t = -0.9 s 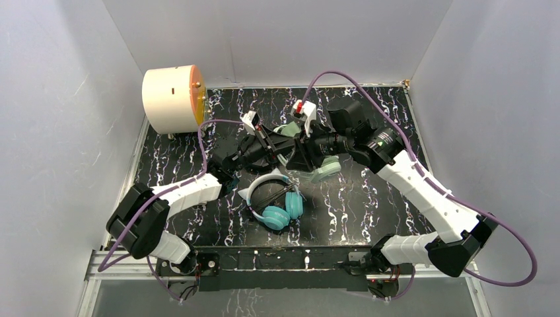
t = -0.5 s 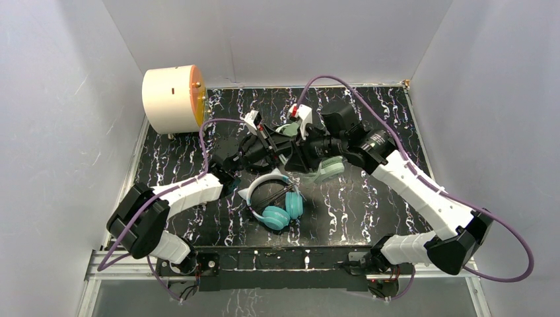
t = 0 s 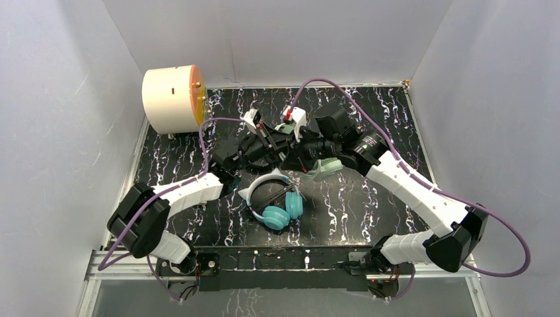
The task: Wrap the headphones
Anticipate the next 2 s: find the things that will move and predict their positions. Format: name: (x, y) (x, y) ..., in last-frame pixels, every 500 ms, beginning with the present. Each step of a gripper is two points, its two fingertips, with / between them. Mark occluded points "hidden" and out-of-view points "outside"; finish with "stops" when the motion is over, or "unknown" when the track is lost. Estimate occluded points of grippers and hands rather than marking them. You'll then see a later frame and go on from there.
pale green headphones: (311, 153) (321, 156) (355, 176) (364, 182) (361, 183)
robot's left gripper: (304, 139)/(304, 138) (286, 150)/(286, 136) (237, 156)/(249, 145) (206, 159)/(221, 152) (208, 161)/(225, 154)
robot's right gripper: (282, 165)/(282, 165) (298, 159)/(298, 159) (334, 171)/(334, 171) (336, 179)/(338, 178) (319, 176)/(342, 166)

